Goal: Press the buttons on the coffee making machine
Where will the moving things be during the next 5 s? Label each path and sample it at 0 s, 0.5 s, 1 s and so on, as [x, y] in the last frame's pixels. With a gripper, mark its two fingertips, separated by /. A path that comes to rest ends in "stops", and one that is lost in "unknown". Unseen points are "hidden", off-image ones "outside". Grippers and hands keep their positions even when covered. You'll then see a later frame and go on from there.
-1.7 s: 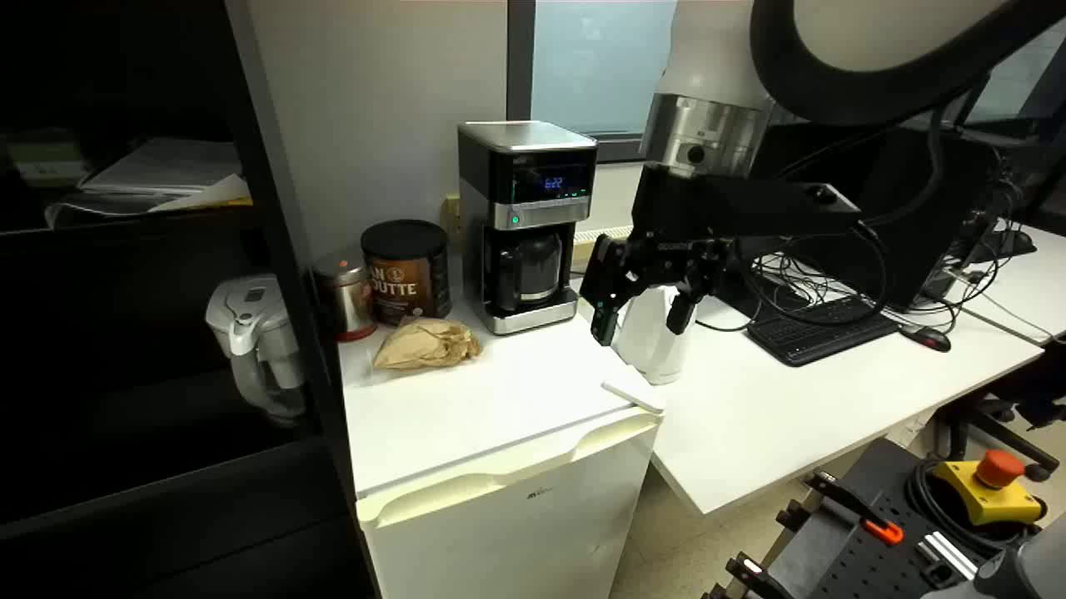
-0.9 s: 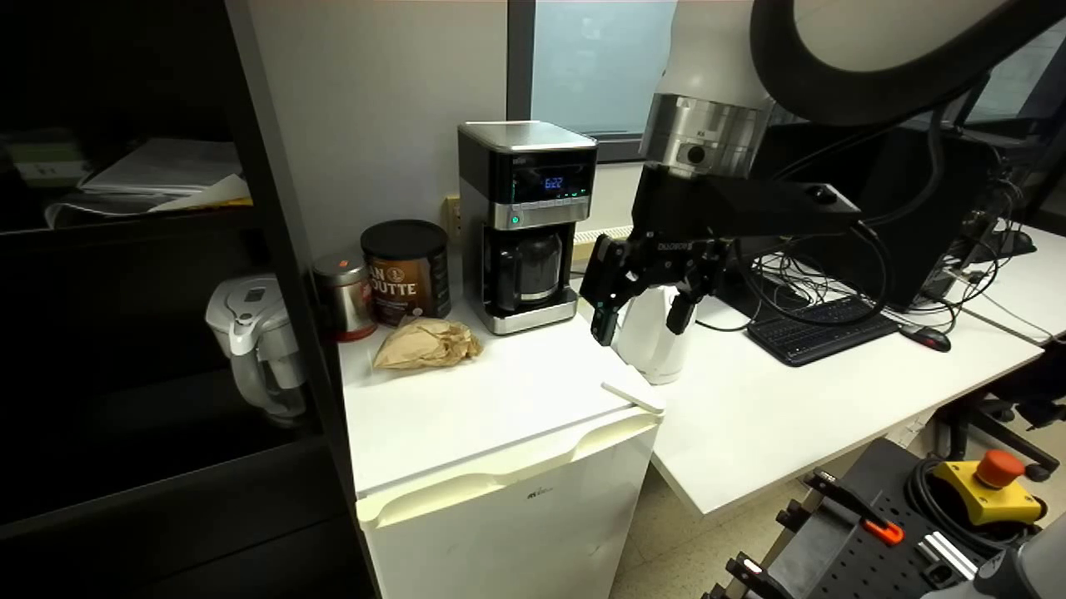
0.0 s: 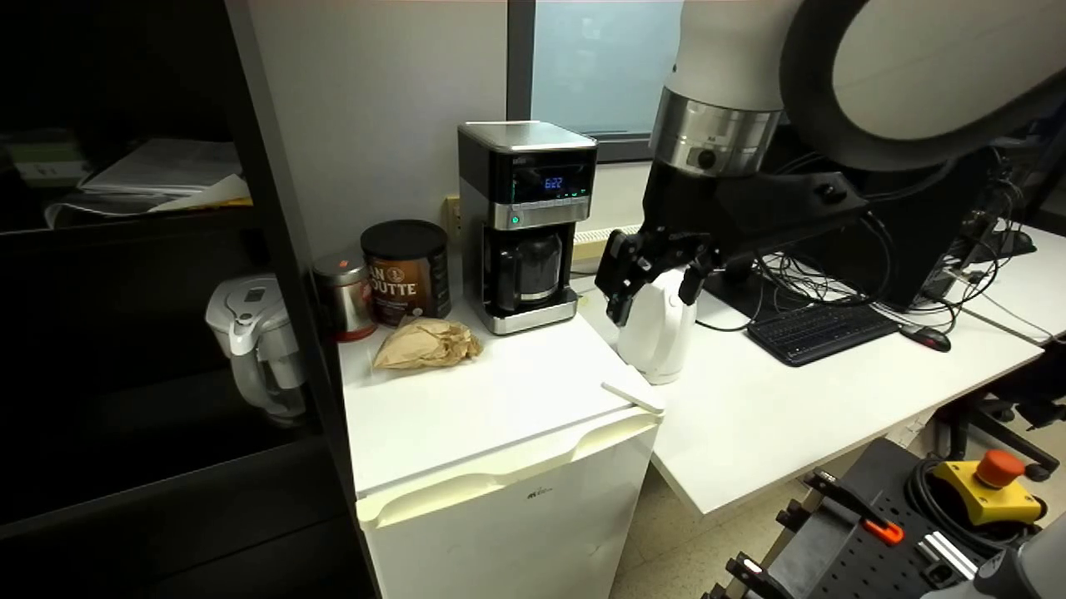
gripper: [681, 299]/[618, 319] [698, 264]/[633, 284] [711, 223]/[644, 237] [704, 197]/[666, 201] [677, 199]/[676, 199] [652, 190]/[651, 190] [622, 190]/[621, 190] [612, 202]/[611, 202] [605, 205]/[604, 205] [594, 201]/[594, 201] [585, 200]/[584, 200]

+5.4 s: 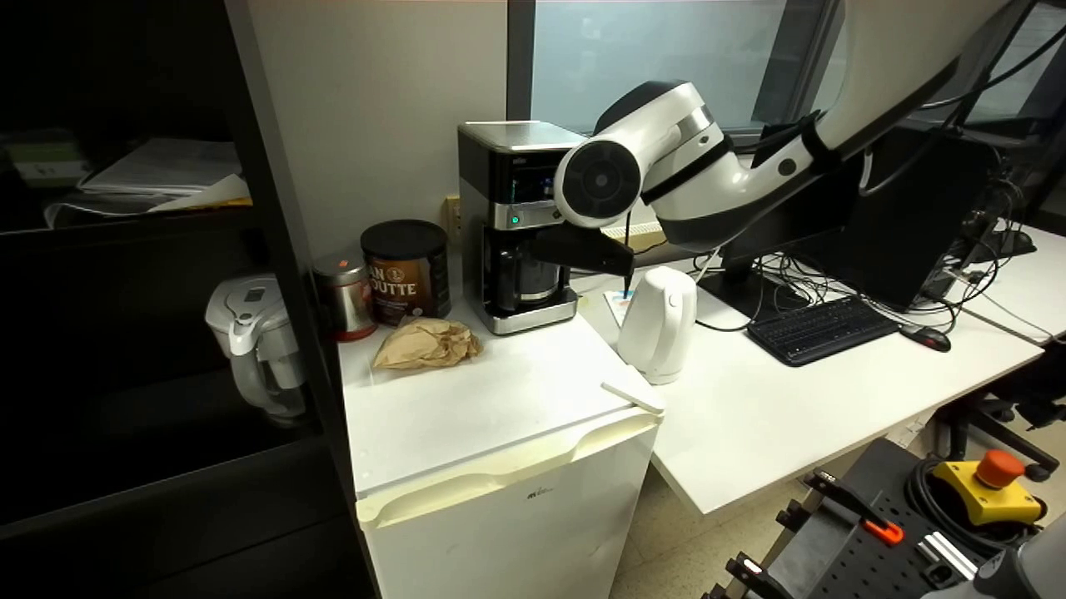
gripper: [579, 198]/[578, 198] [571, 204]/[571, 203] [570, 203]/[569, 203] [571, 200]/[570, 200] [571, 203]/[571, 203] [571, 203]/[571, 202] [571, 203]/[570, 202] [571, 203]/[570, 203] [573, 206]/[572, 205] [587, 208]/[587, 207] [602, 208]/[601, 208]

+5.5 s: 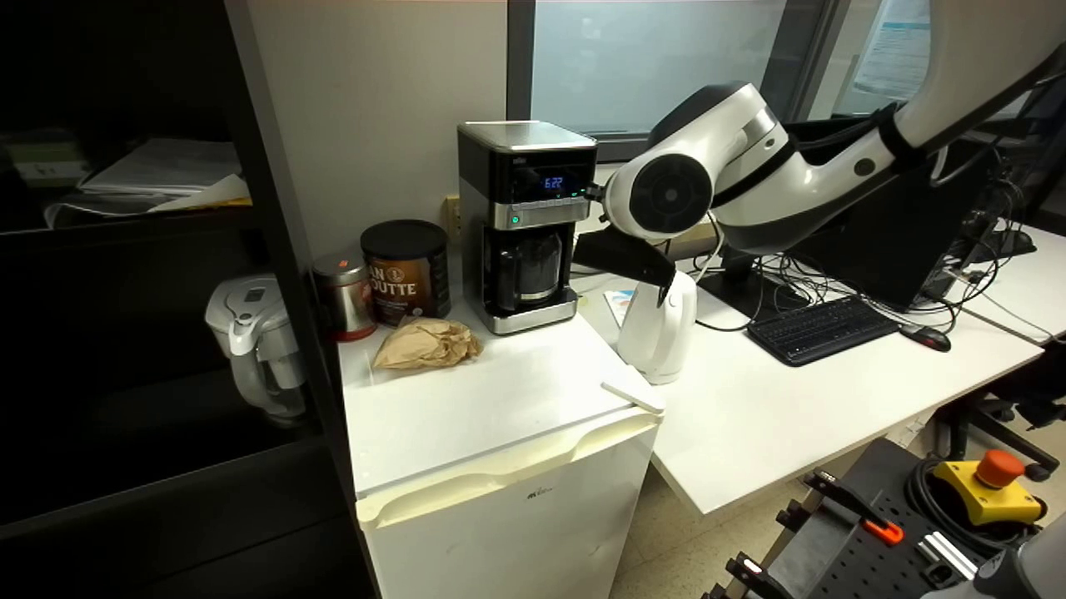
gripper: [615, 200]/[614, 200] [614, 196]/[613, 196] [608, 192]/[607, 191] [599, 195]/[598, 195] [591, 200]/[590, 200] [584, 200]/[583, 200] [583, 200]/[583, 200] [584, 203]/[583, 202] [582, 202]/[582, 202] [579, 203]/[578, 203] [559, 211]/[558, 211]

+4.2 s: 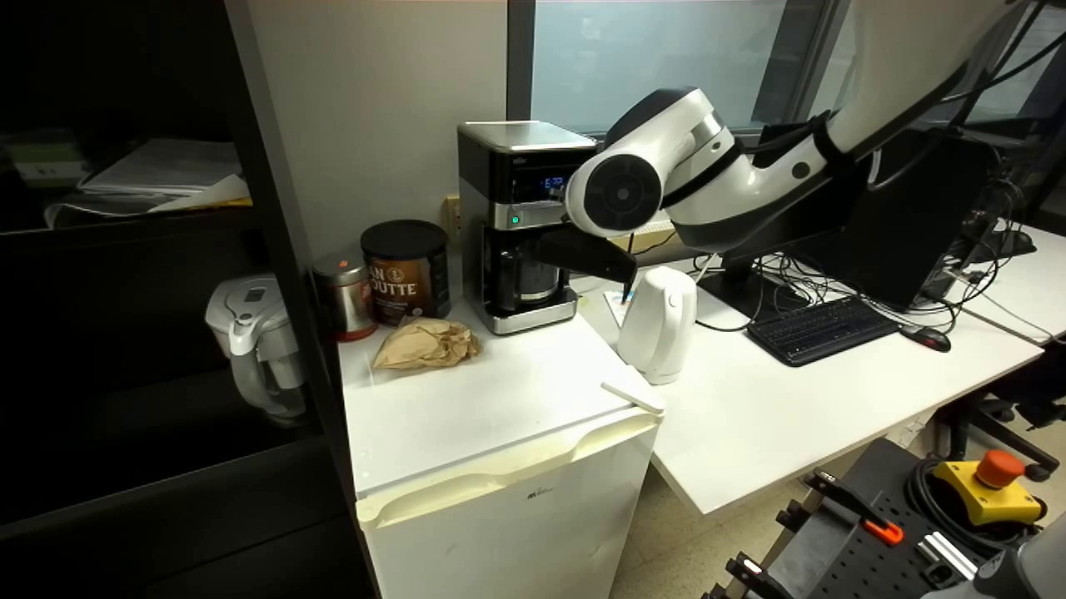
gripper: [580, 200]/[579, 200] [574, 207]/[573, 207] [552, 212]/[551, 212] [546, 215]/[546, 215] [538, 219]/[537, 219] [533, 219]/[533, 219] [531, 218]/[531, 218] [528, 216]/[527, 215] [524, 217]/[523, 216] stops

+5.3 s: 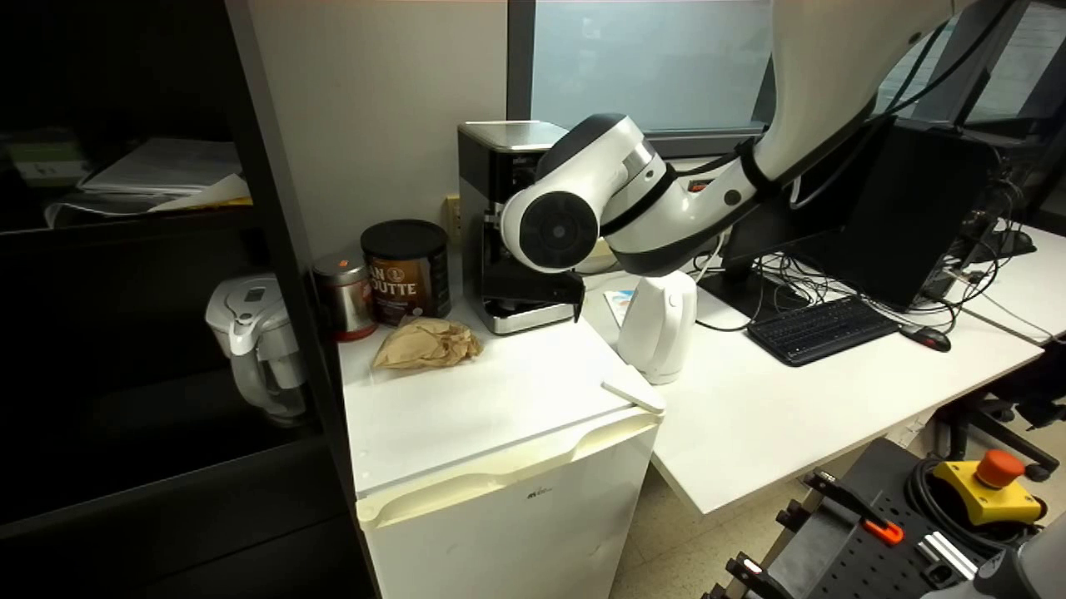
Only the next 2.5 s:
gripper: [518, 220]/[517, 220] [517, 219]/[517, 219] [520, 216]/[519, 216] [539, 228]/[538, 228] [565, 248]/[564, 248] [597, 282]/[596, 281]

